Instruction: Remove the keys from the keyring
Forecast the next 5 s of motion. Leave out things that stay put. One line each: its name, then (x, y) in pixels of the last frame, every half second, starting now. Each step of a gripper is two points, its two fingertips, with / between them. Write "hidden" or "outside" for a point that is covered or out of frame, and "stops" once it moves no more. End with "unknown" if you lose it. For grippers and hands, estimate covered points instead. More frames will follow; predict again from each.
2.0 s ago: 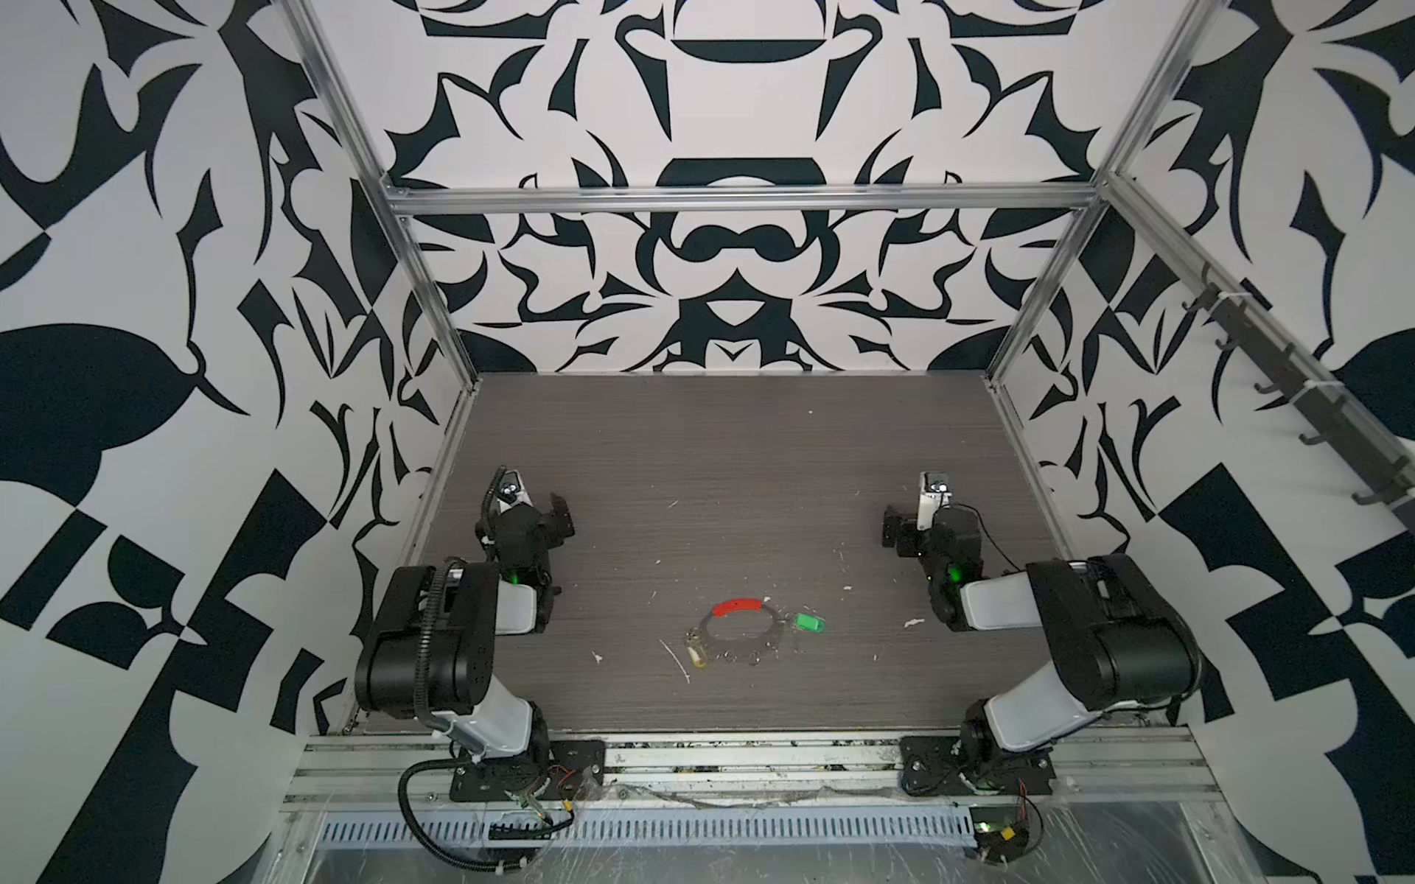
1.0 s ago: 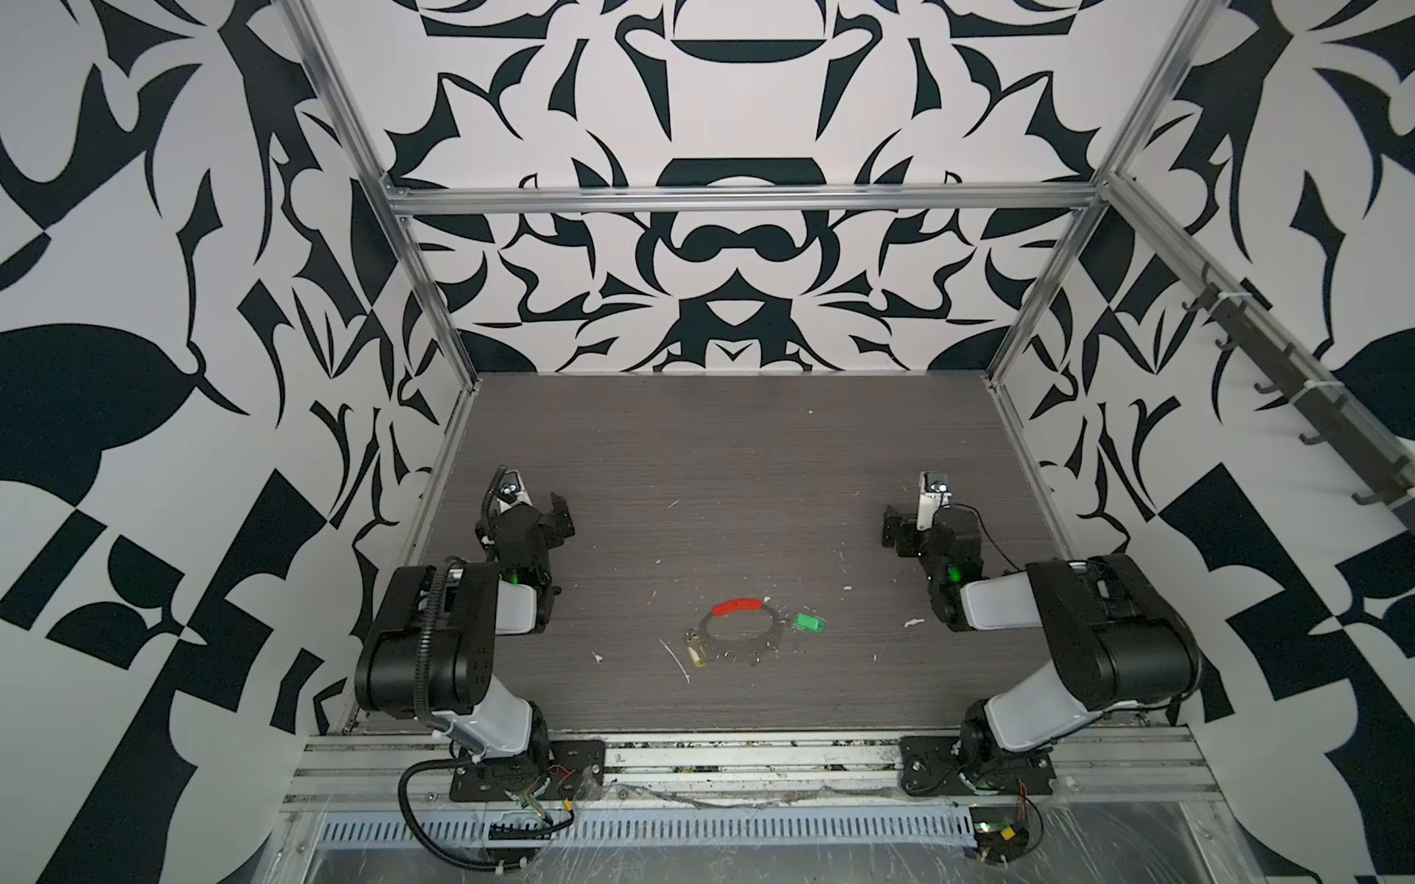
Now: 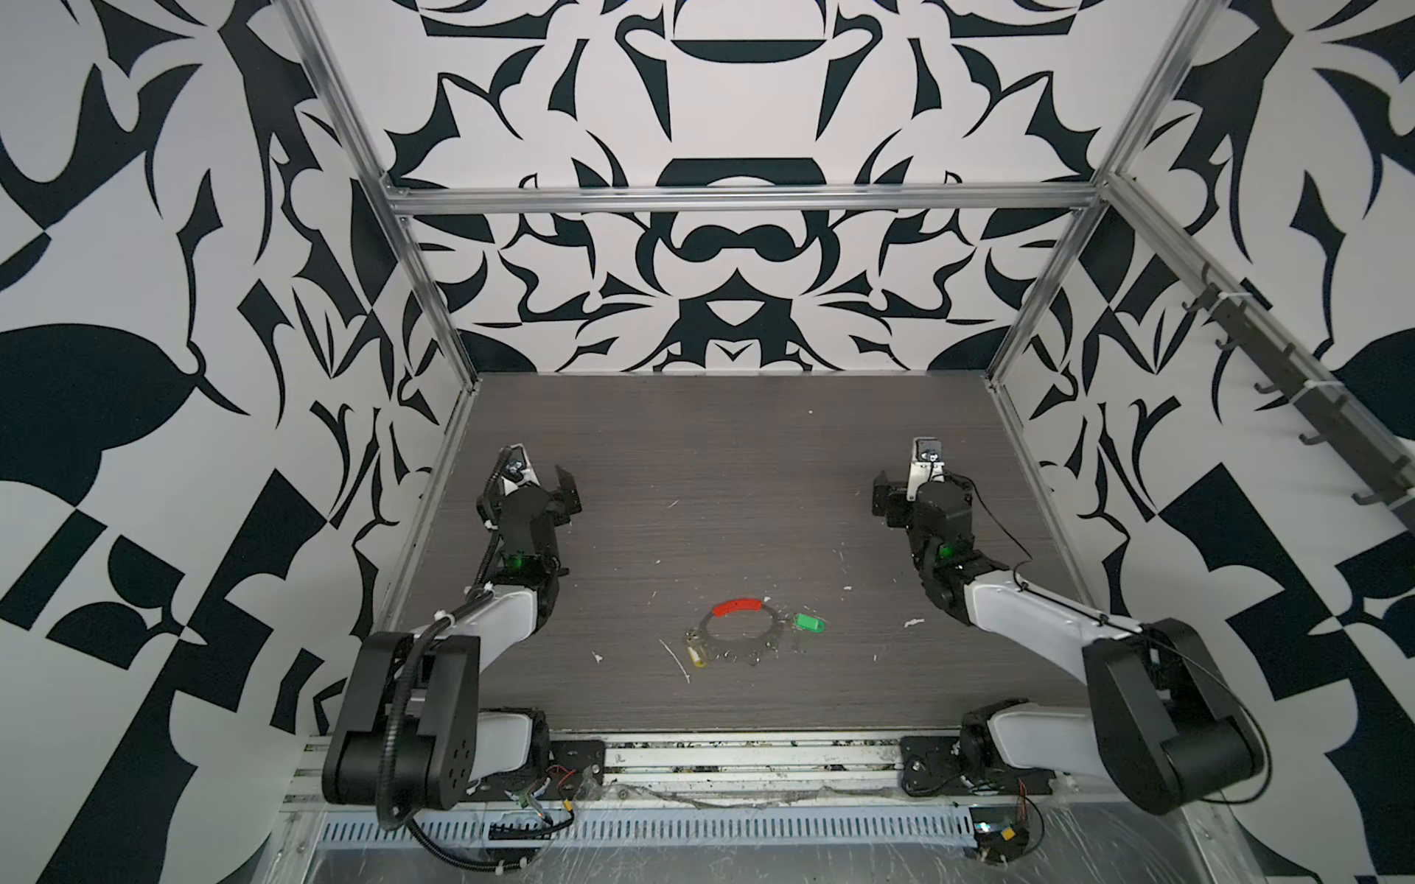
metal keyring with red grip: (738, 630) (738, 630) (738, 630) (738, 630) (738, 630) (738, 630) (738, 630) (732, 619) (741, 594) (746, 577) (748, 575)
yellow-tagged key: (696, 654) (696, 654) (696, 654) (696, 654) (696, 654) (696, 654) (696, 654) (694, 654) (733, 628) (749, 608) (746, 599)
robot's left gripper: (496, 485)/(553, 469) (485, 526)/(512, 477) (546, 505)/(573, 467) (587, 519)/(608, 493) (595, 522)/(615, 496) (600, 524)/(619, 499) (602, 525)/(621, 499) (614, 520)/(637, 495) (659, 484)/(671, 481) (707, 511)/(715, 517) (738, 528)/(744, 535)
robot's right gripper: (887, 473)/(945, 474) (882, 475)/(925, 497) (793, 557)/(822, 553) (777, 623)/(796, 609) (784, 630)/(798, 617) (780, 625)/(790, 614) (782, 622)/(786, 618) (773, 602)/(774, 602) (738, 572)/(738, 572) (753, 548)/(753, 548) (753, 549)/(753, 549)

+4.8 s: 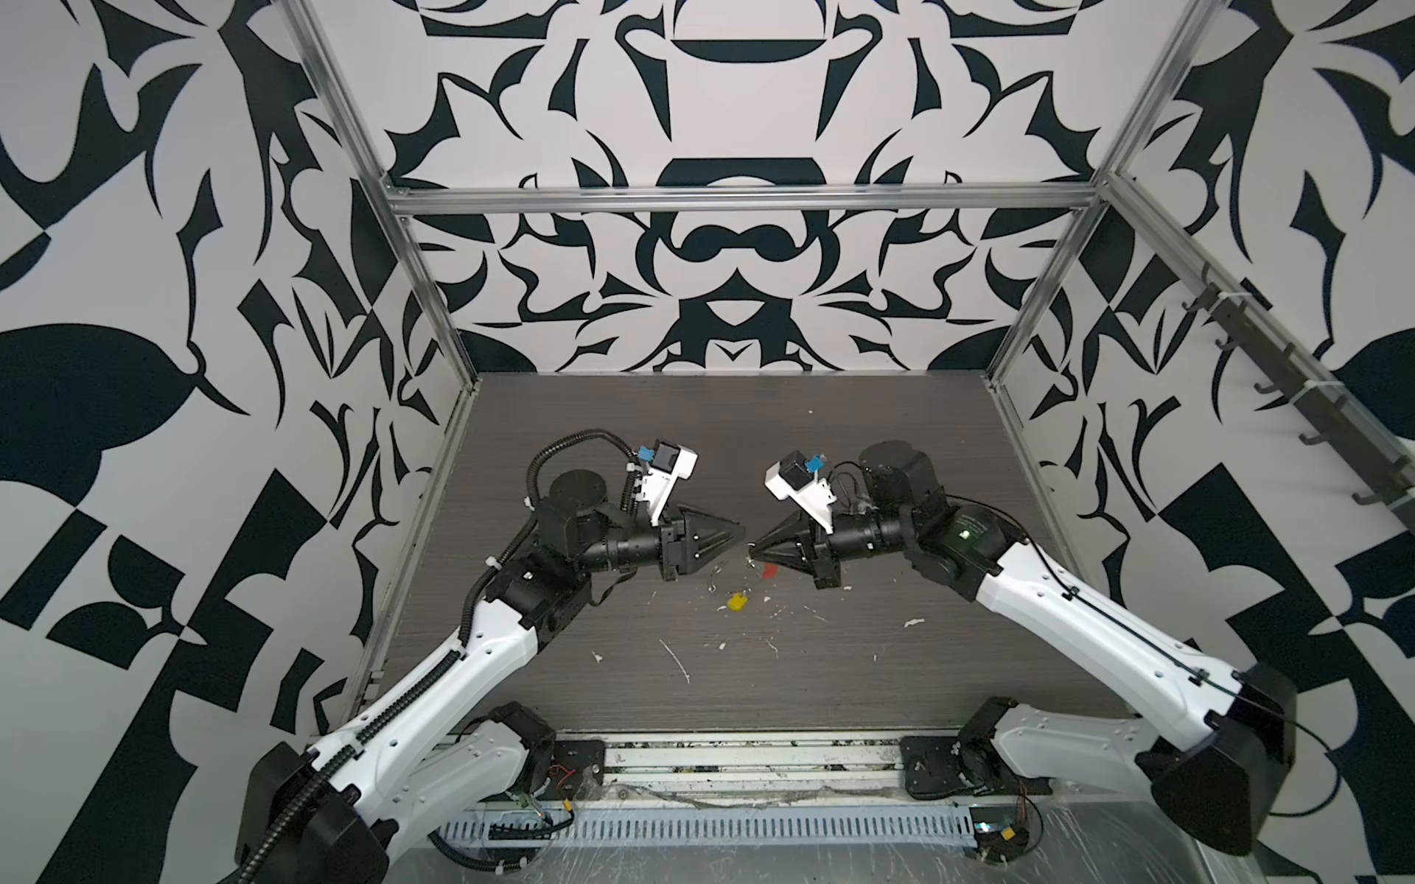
metal keyring with red grip: (745, 575) (752, 575) (752, 579) (747, 561) (736, 552) (731, 548) (720, 540) (723, 539) (727, 541) (724, 543) (748, 561)
green-tagged key: hidden (756, 568) hidden (750, 550) (741, 541) (734, 537) (728, 531) (727, 528) (727, 530) (731, 532) (744, 549)
robot's left gripper: (736, 524)/(742, 531) (741, 534)/(746, 539) (746, 539)/(746, 540) (748, 529)/(748, 529) (733, 513)/(733, 513) (727, 510)/(727, 510) (716, 506)/(716, 506) (717, 506)/(717, 506) (717, 507)/(717, 507) (713, 504)/(720, 513) (711, 516)/(722, 532)
robot's right gripper: (752, 551)/(752, 551) (753, 547)/(753, 546) (750, 542)/(750, 542) (753, 533)/(757, 520) (762, 509)/(766, 493) (741, 502)/(742, 491) (732, 510)/(732, 504) (732, 506)/(732, 506) (729, 504)/(729, 502) (728, 507)/(728, 507) (747, 522)/(747, 522)

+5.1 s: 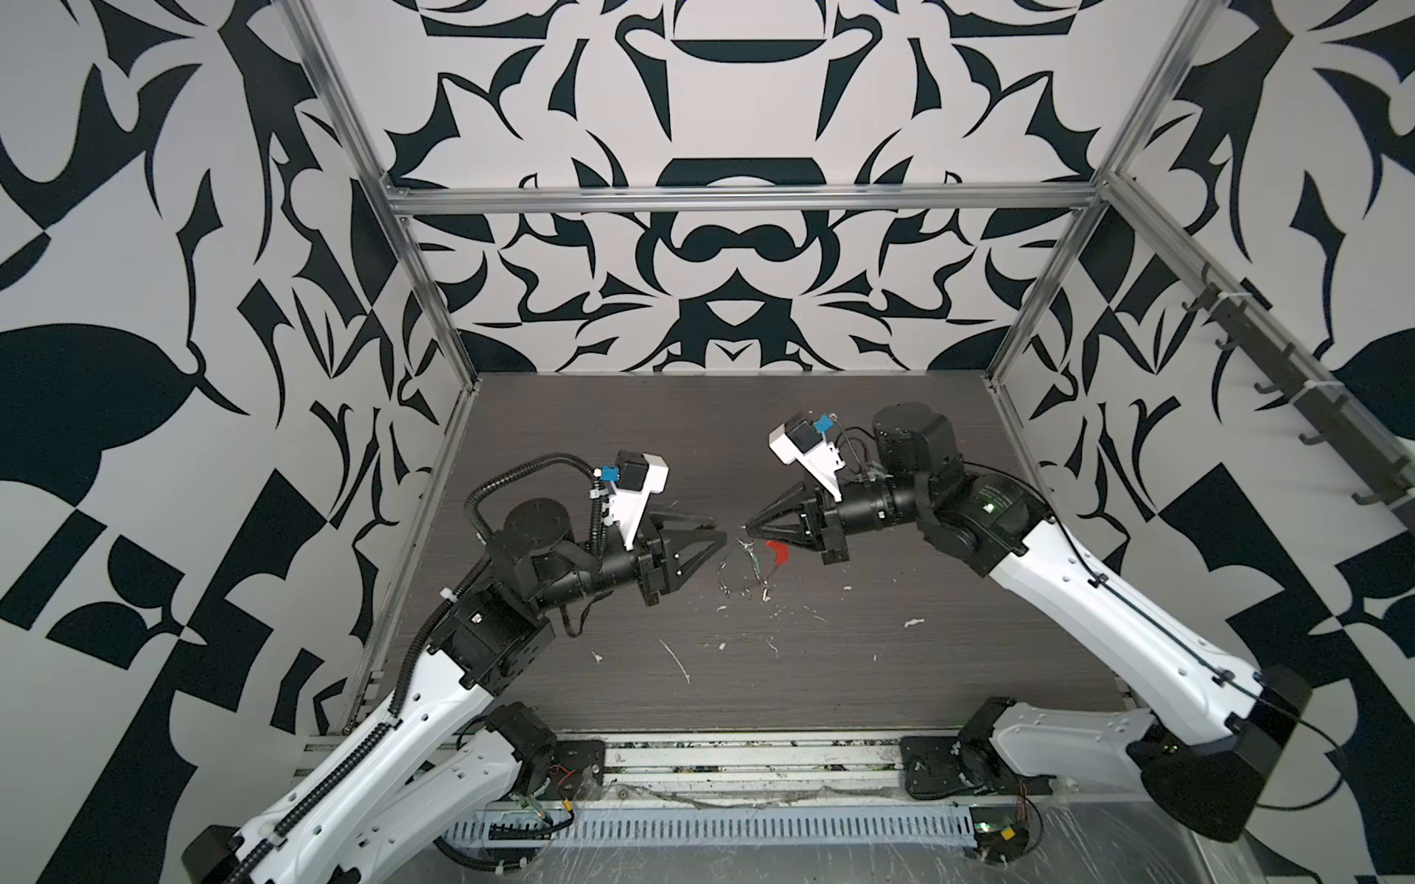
metal keyring with red grip: (754, 566) (749, 581) (736, 574) (716, 549) (716, 533) (716, 532) (714, 535) (717, 542) (733, 565) (744, 584) (740, 587)
green-tagged key: (747, 552) (750, 570) (746, 565) (726, 542) (715, 536) (714, 530) (714, 526) (717, 531) (733, 558) (744, 580) (738, 586)
yellow-tagged key: (765, 592) (746, 612) (722, 607) (704, 582) (721, 569) (728, 571) (726, 575) (725, 582) (738, 596) (744, 611) (731, 625)
robot's left gripper: (715, 522)/(725, 536) (734, 539)/(739, 548) (741, 548)/(741, 548) (716, 523)/(716, 523) (705, 502)/(705, 502) (702, 499)/(702, 499) (700, 500)/(700, 500) (690, 512)/(702, 528) (722, 535)/(730, 547) (732, 544)/(737, 553) (737, 546)/(740, 552)
robot's right gripper: (748, 529)/(748, 528) (749, 546)/(749, 546) (749, 542)/(749, 542) (753, 524)/(755, 509) (733, 494)/(733, 483) (717, 499)/(717, 494) (716, 497)/(716, 496) (733, 502)/(733, 501) (747, 548)/(747, 547) stops

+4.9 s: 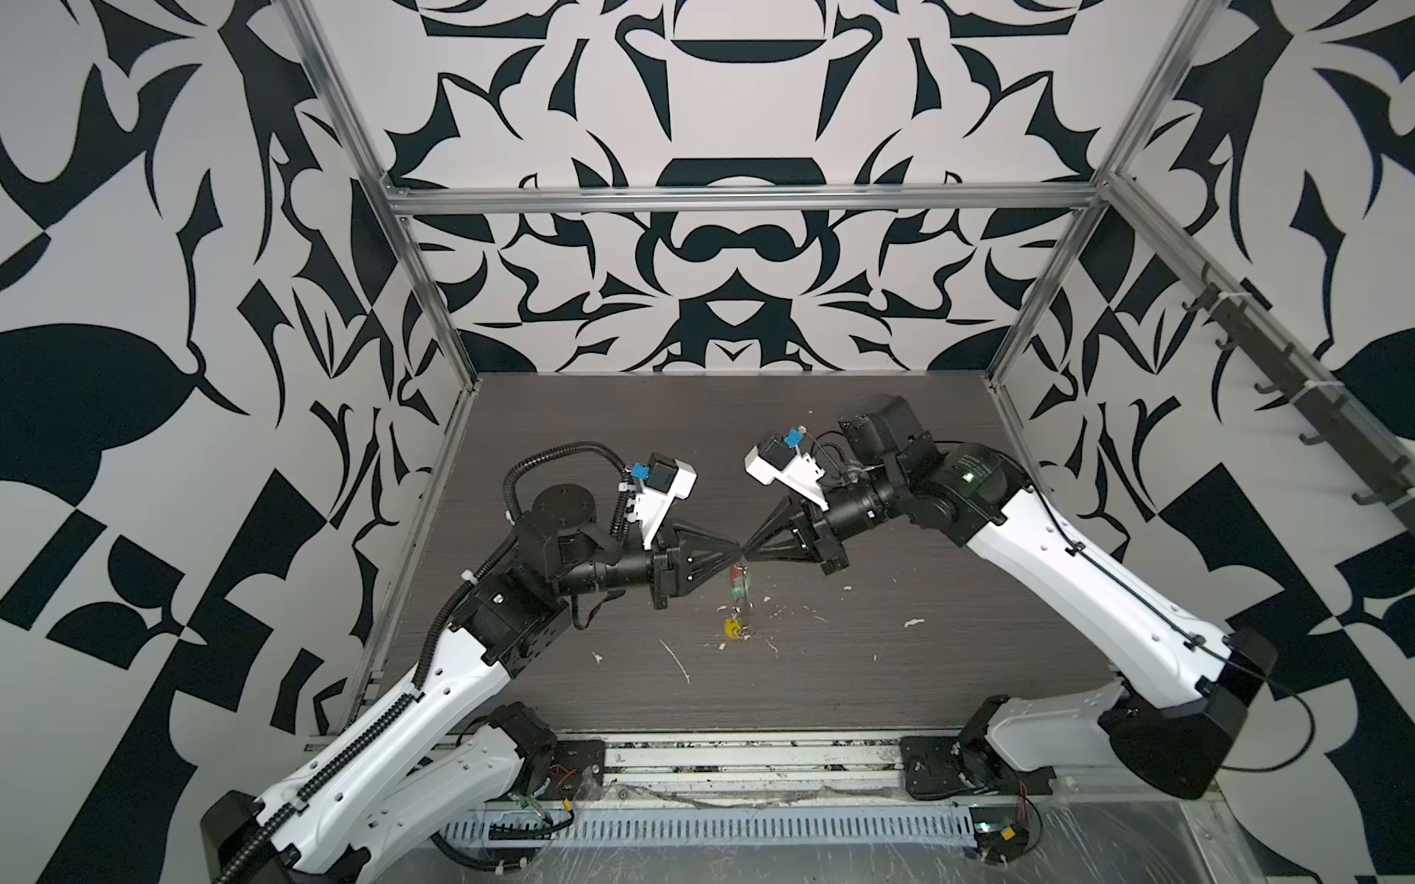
metal keyring with red grip: (741, 588) (738, 586) (727, 566) (716, 547) (708, 541) stops
green-tagged key: (738, 586) (736, 586) (727, 563) (718, 540) stops
yellow-tagged key: (732, 625) (727, 623) (721, 603) (714, 583) (705, 587) (703, 587) (712, 579) (703, 588) (700, 576) (713, 567) (712, 568)
robot's left gripper: (737, 546)/(740, 552) (738, 548)/(738, 548) (725, 529)/(725, 529) (697, 503)/(697, 503) (698, 502)/(698, 502) (697, 507)/(697, 507) (695, 507)/(695, 507) (695, 507)/(695, 507) (689, 504)/(698, 517) (703, 511)/(710, 521) (702, 512)/(707, 520)
robot's right gripper: (746, 554)/(746, 553) (745, 548)/(745, 547) (745, 533)/(745, 516) (741, 508)/(745, 490) (726, 507)/(730, 488) (711, 510)/(713, 497) (710, 508)/(711, 499) stops

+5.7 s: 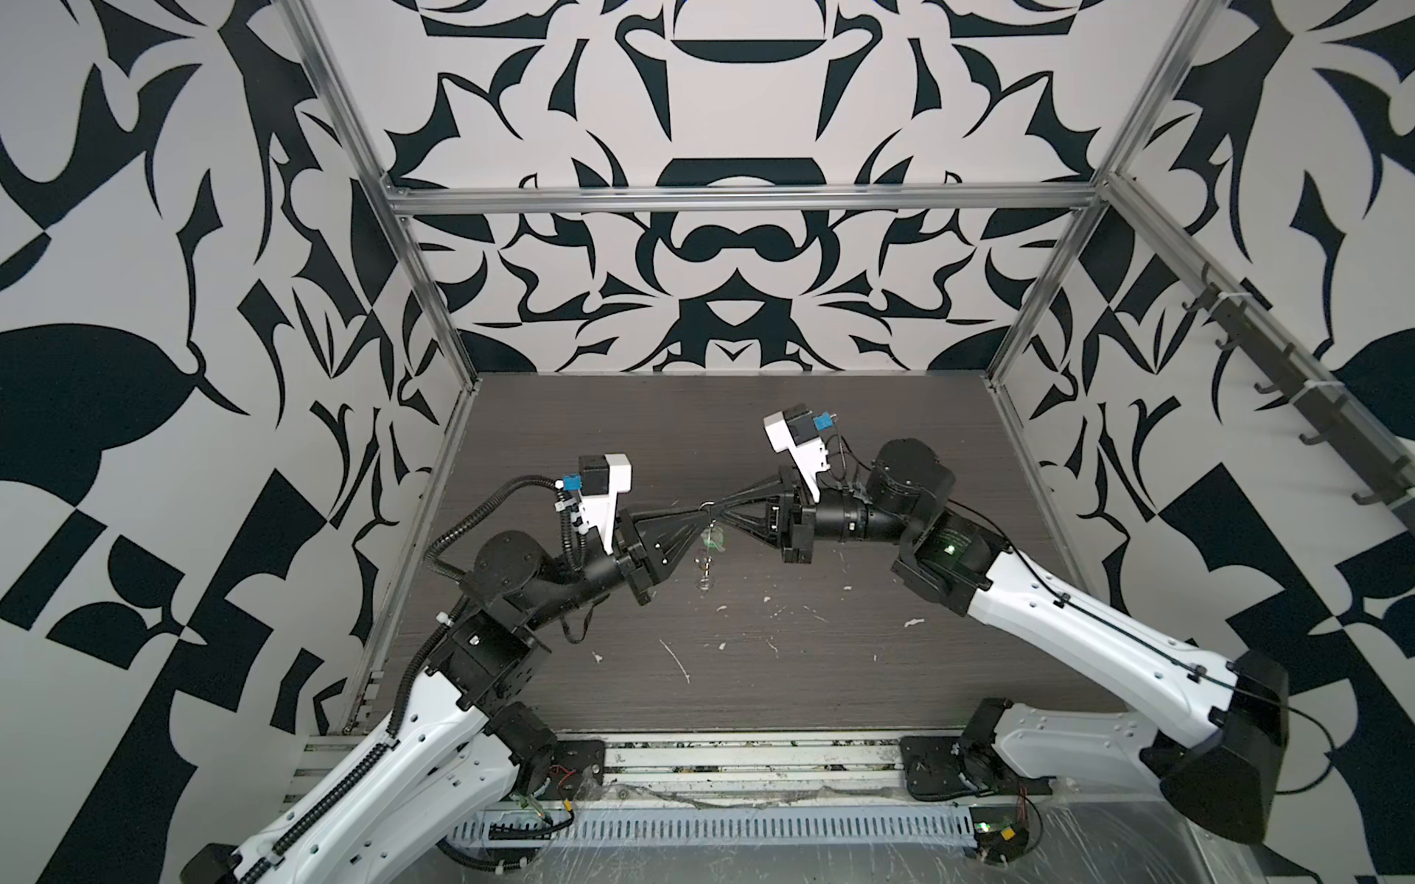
robot's right gripper: (712, 510)/(712, 510) (712, 510)/(712, 510) (726, 517)/(727, 504) (713, 540)/(718, 524) (705, 538)/(710, 517) (707, 526)/(707, 525) (714, 525)/(714, 524) (701, 535)/(705, 522) (697, 526)/(698, 525) (710, 529)/(711, 527) (716, 525)/(717, 524)

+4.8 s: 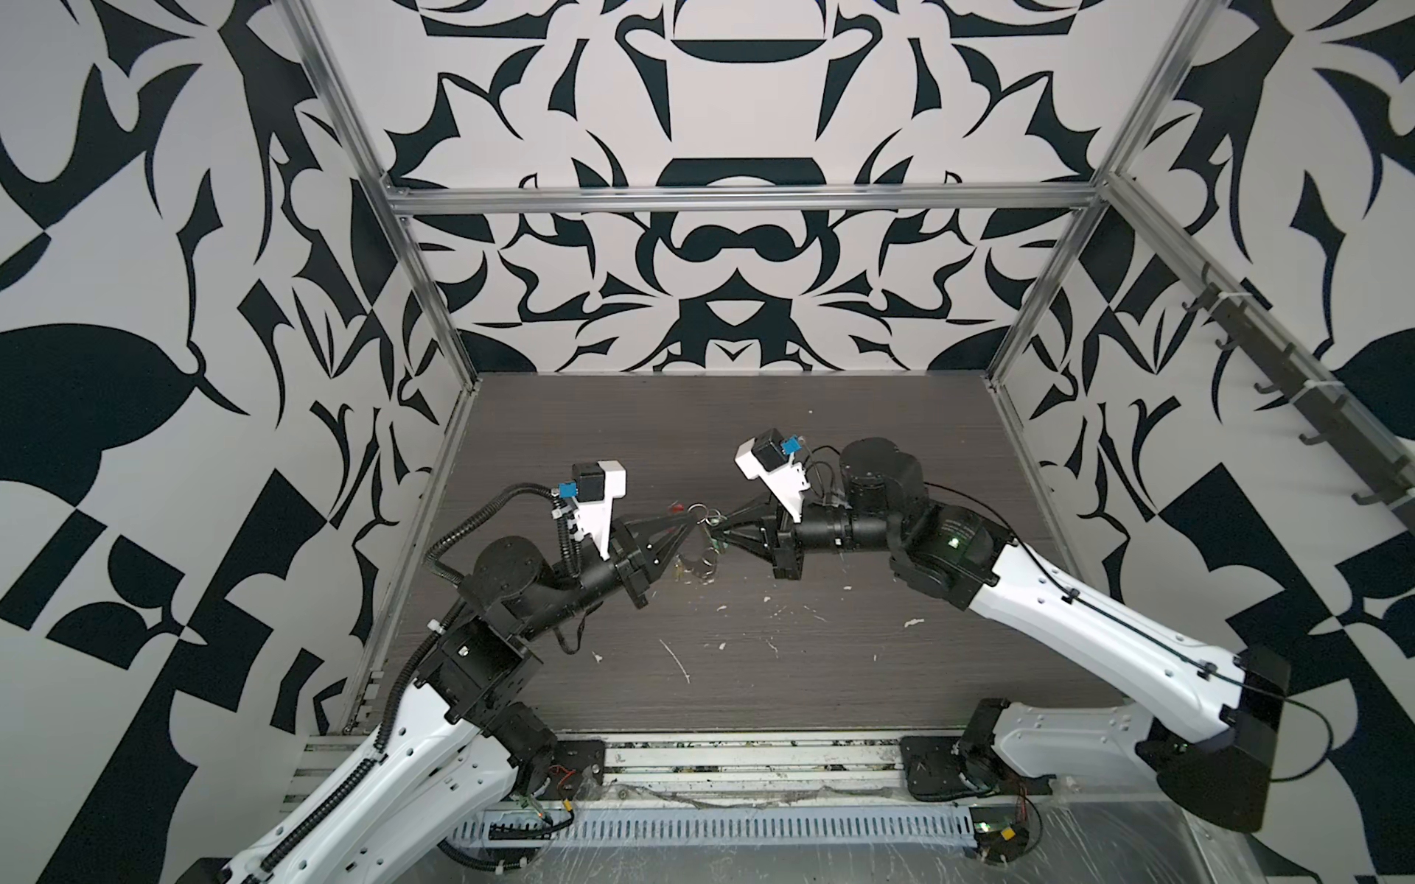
metal keyring with red grip: (699, 546) (708, 549) (708, 554) (723, 557) (733, 552) (716, 547) (703, 543) stops
green-tagged key: (716, 533) (719, 532) (723, 522) (724, 512) (720, 504) (706, 494) (696, 487) (695, 483) (698, 480) stops
yellow-tagged key: (681, 575) (708, 584) (698, 588) (719, 598) (726, 589) (704, 572) (704, 571) (722, 575) (717, 570) (708, 574) (703, 577)
robot's left gripper: (692, 514)/(692, 514) (694, 519)/(694, 519) (707, 526)/(707, 526) (721, 532)/(721, 532) (720, 521)/(720, 521) (711, 516)/(711, 516) stops
robot's right gripper: (714, 528)/(715, 526) (719, 523)/(719, 522) (727, 515)/(727, 513) (727, 514)/(727, 512) (717, 508)/(717, 506) (698, 501)/(698, 483) (687, 494)/(690, 475) (689, 490)/(696, 467) (686, 492)/(702, 451) (682, 489)/(699, 443) (674, 486)/(688, 428)

